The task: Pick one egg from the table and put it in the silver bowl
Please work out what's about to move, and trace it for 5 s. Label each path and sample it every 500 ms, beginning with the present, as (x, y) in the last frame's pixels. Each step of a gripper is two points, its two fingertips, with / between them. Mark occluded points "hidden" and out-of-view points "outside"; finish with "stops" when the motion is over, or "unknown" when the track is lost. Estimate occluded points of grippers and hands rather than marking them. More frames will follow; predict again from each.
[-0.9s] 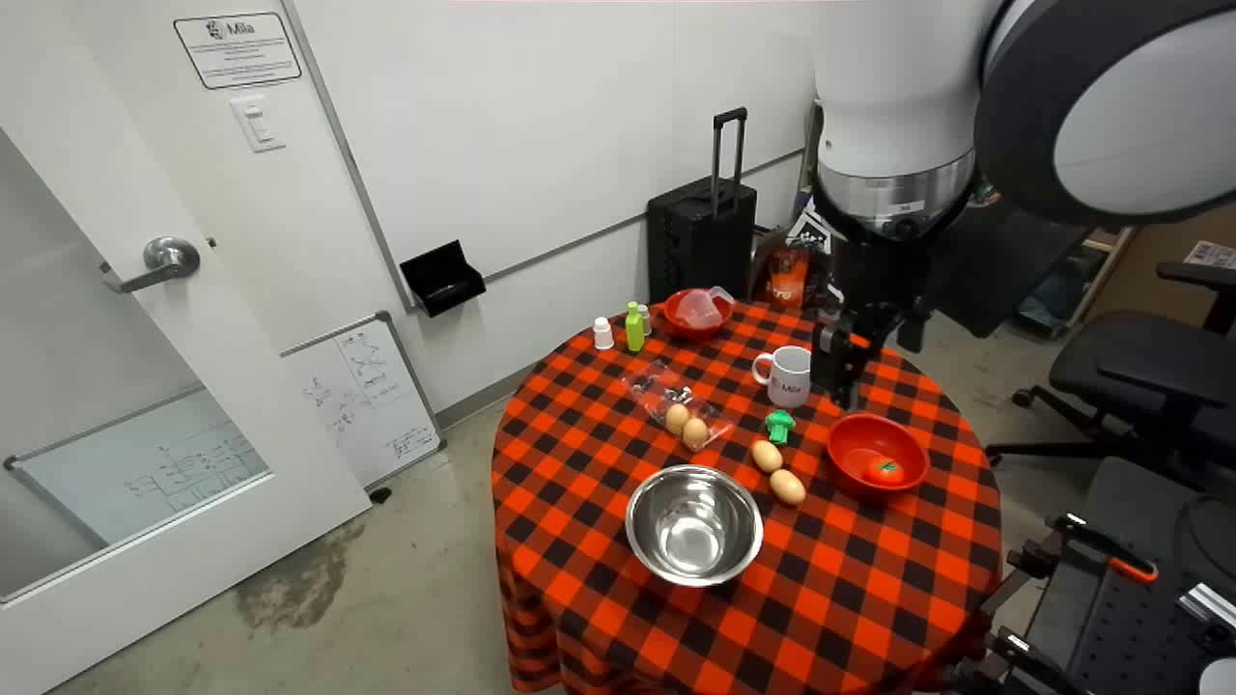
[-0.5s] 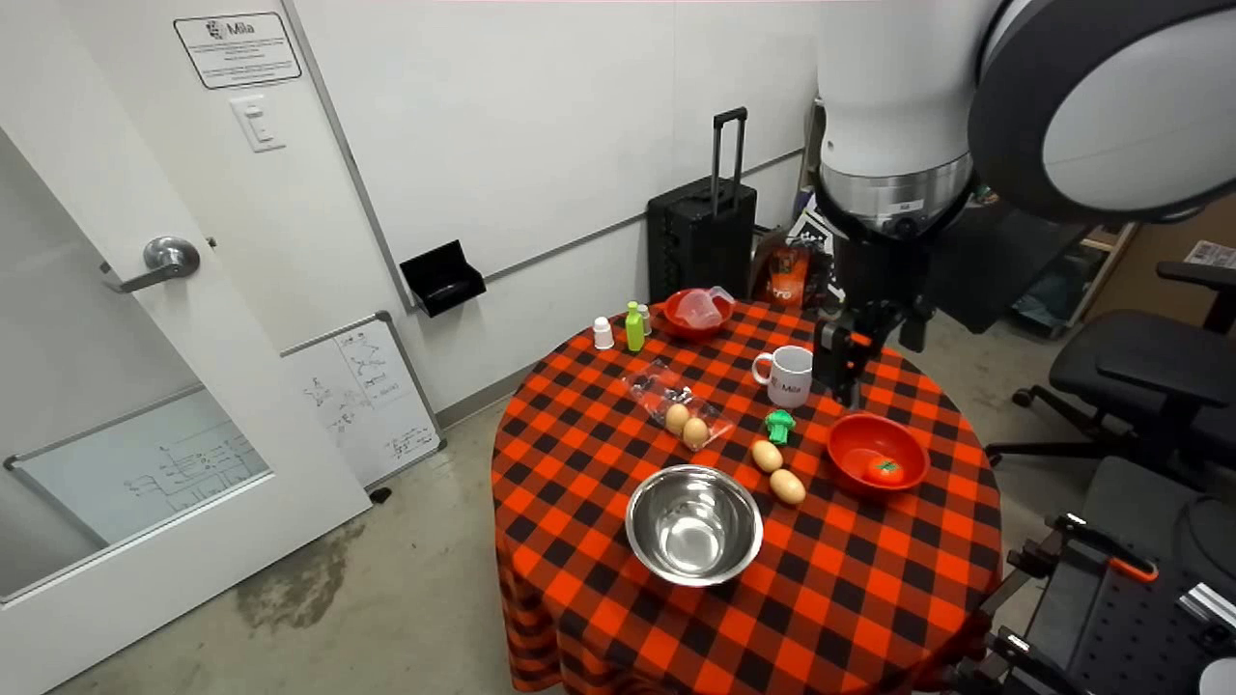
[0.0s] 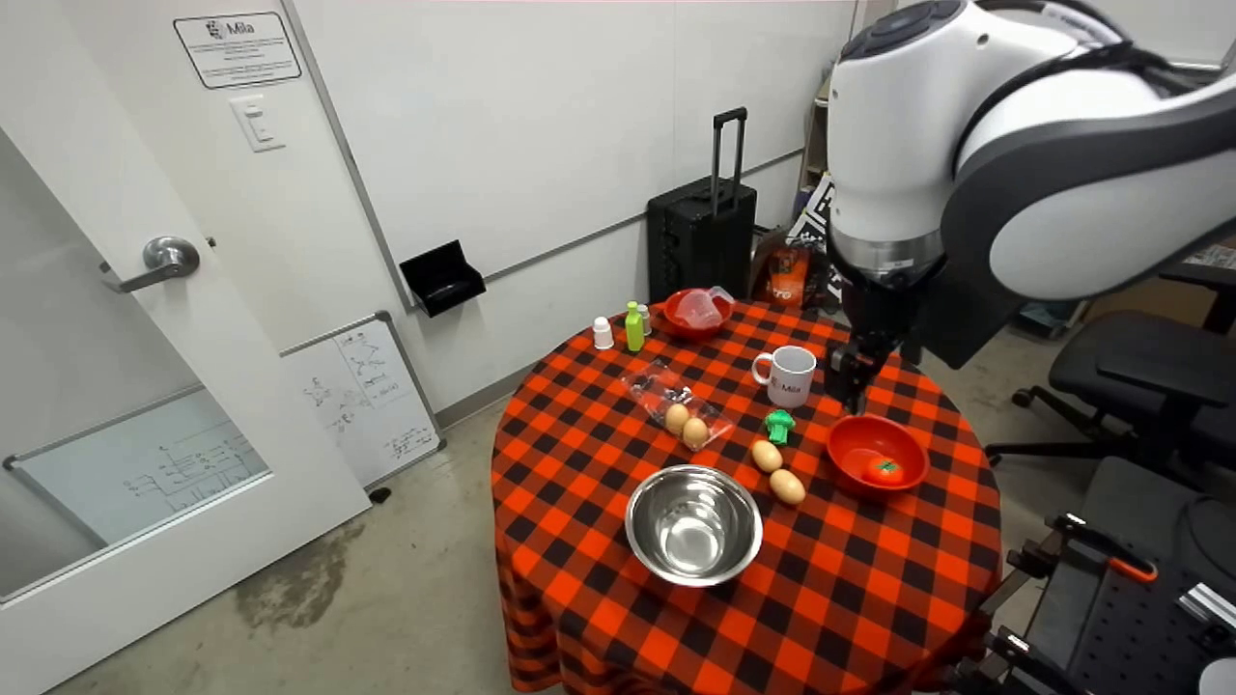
brown egg: (786, 486) (786, 486) (786, 486) (786, 486) (786, 486) (786, 486) (786, 486) (778, 480) (771, 473) (757, 473) (721, 502)
gripper: (906, 357)/(853, 403) (869, 407)/(837, 456) (845, 442)/(816, 480) (812, 452)/(785, 485) (800, 454)/(774, 487) (800, 463)/(775, 497) (793, 483)/(778, 501) (792, 484)/(777, 501) (789, 472)/(773, 490) (758, 463)/(743, 484) (719, 496)/(706, 519)

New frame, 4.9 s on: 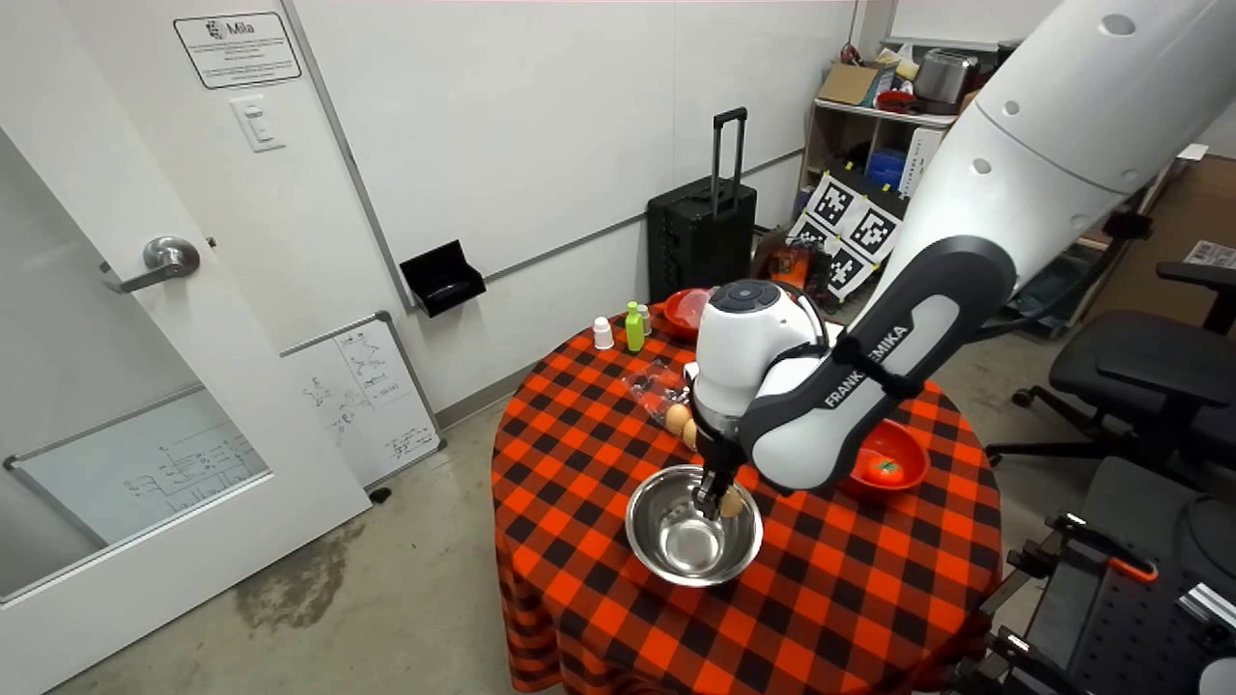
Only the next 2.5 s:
brown egg: (724, 498) (704, 526) (689, 544) (682, 546) (676, 548) (670, 552)
gripper: (723, 490)/(710, 513) (701, 529)/(690, 552) (691, 523)/(674, 555) (695, 506)/(671, 548) (713, 476)/(688, 517) (765, 452)/(738, 489)

